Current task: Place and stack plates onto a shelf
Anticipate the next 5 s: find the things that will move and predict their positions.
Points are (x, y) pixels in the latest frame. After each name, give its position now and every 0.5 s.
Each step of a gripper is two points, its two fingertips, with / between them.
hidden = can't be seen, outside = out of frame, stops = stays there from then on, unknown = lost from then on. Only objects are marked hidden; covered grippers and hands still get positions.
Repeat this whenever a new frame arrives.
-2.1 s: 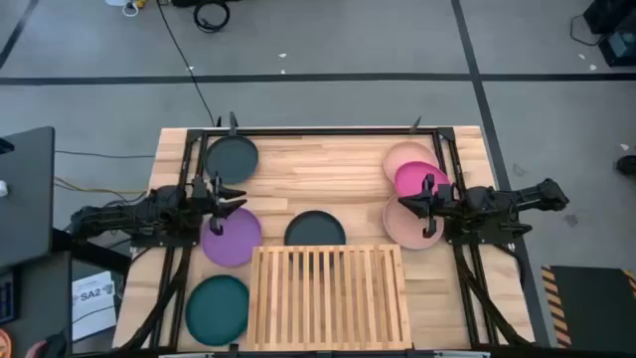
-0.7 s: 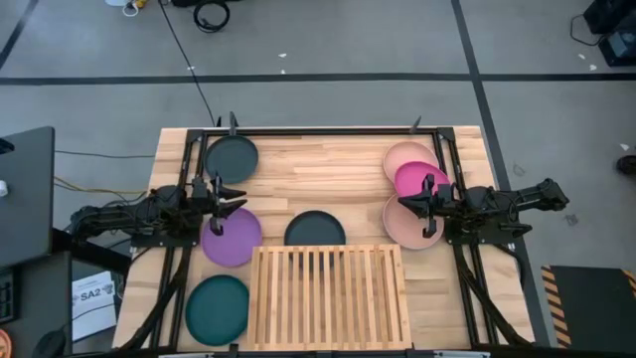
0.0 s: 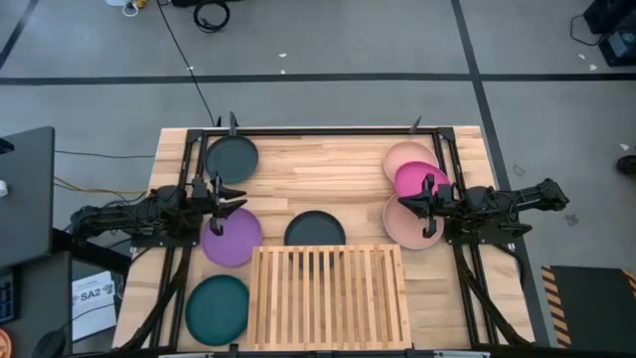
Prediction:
robot's right gripper: (397, 199)/(397, 199) (398, 196)/(398, 196) (403, 194)/(403, 185) (407, 186)/(408, 174) (406, 180)/(411, 168) (405, 196)/(411, 184) (401, 200)/(408, 188) (406, 203)/(413, 192) (408, 203)/(414, 195) (410, 201)/(411, 200) (411, 200)/(411, 200)

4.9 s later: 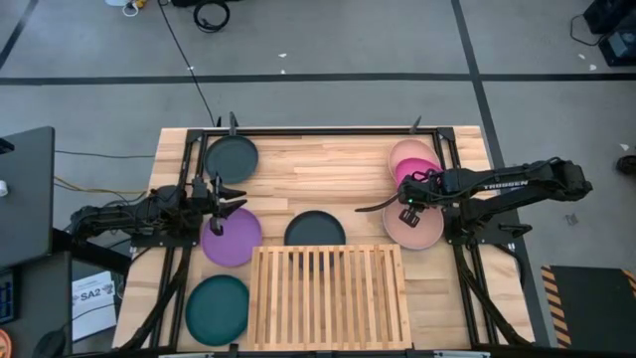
magenta plate: (421, 180) (420, 180) (392, 180) (365, 180) (357, 233) (367, 276) (370, 284) (370, 286) (371, 290) stops
robot's right gripper: (411, 200)/(411, 200) (410, 198)/(410, 198) (394, 176)/(394, 176) (374, 207)/(373, 207) (377, 265)/(377, 264) (396, 306)/(396, 305) (399, 308)/(398, 307) (400, 314)/(398, 311) (400, 317)/(395, 310) (397, 315)/(389, 303) (389, 307)/(381, 294)

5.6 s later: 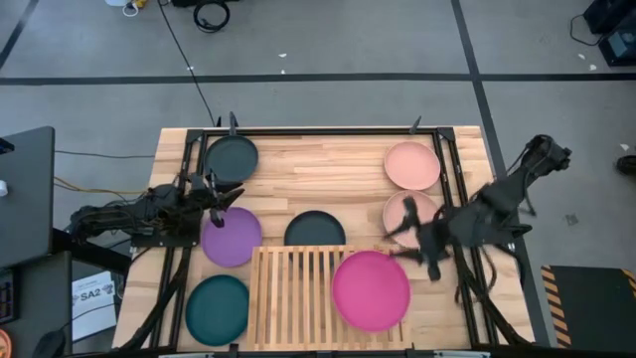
dark grey plate: (232, 159) (232, 159) (232, 159) (232, 159) (232, 159) (232, 159) (231, 159) (230, 159) (228, 159) (232, 158) (253, 158)
robot's left gripper: (243, 183)/(245, 189) (242, 169)/(245, 175) (240, 158)/(244, 163) (242, 163)/(247, 167) (244, 169)/(249, 173) (247, 172)/(251, 175) (248, 171)/(253, 175) (248, 174)/(253, 178) (249, 174)/(250, 174) (254, 171)/(254, 172) (262, 172)/(262, 172)
robot's right gripper: (386, 253)/(382, 238) (387, 194)/(387, 180) (383, 182)/(385, 170) stops

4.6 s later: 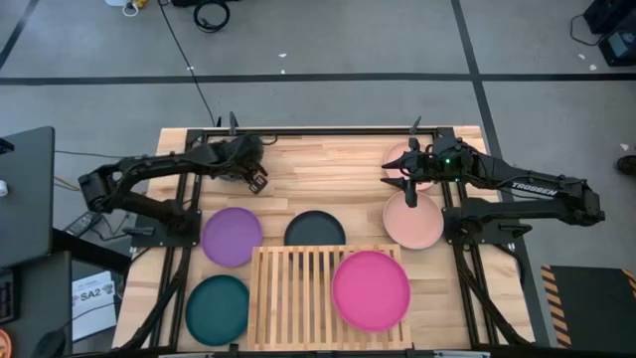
dark grey plate: (233, 158) (257, 161) (273, 196) (279, 242) (284, 270) (287, 287) (287, 289) stops
robot's left gripper: (255, 171)/(256, 171) (264, 174)/(264, 174) (266, 222)/(266, 223) (262, 283)/(262, 283) (261, 311)/(260, 312) (259, 315)/(258, 317) (260, 314)/(258, 317) (262, 311)/(256, 320) (271, 299)/(264, 310) (293, 250)/(288, 261) (269, 176)/(269, 188)

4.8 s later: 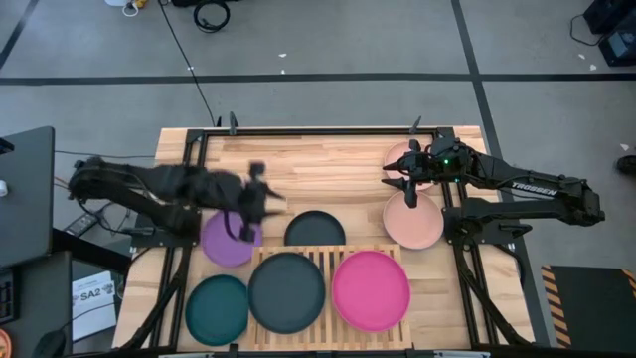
robot's left gripper: (286, 199)/(284, 211) (255, 164)/(256, 174) stops
robot's right gripper: (381, 180)/(383, 170) (381, 180)/(383, 169) (383, 159)/(389, 153) (389, 152)/(397, 148) (386, 159)/(395, 156) (381, 165)/(390, 162) (382, 168)/(389, 165) (384, 166)/(388, 165) (386, 165)/(387, 164) stops

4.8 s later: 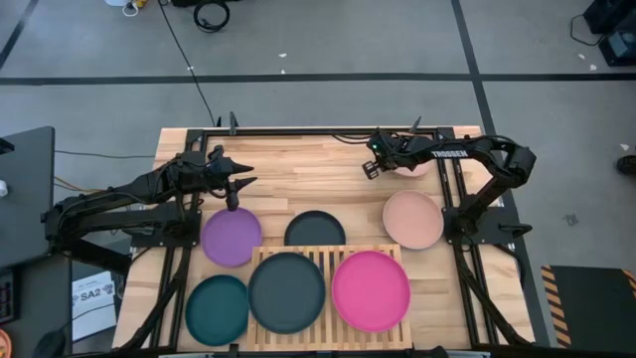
light pink plate: (409, 154) (405, 155) (399, 154) (392, 153) (381, 168) (370, 197) (373, 233) (372, 266) (371, 281) (371, 284) (371, 288)
robot's right gripper: (383, 160)/(383, 160) (380, 167)/(381, 167) (376, 167)/(376, 167) (379, 160)/(380, 160) (376, 185)/(376, 185) (379, 221)/(379, 221) (398, 264)/(398, 264) (404, 302)/(404, 301) (402, 307)/(402, 306) stops

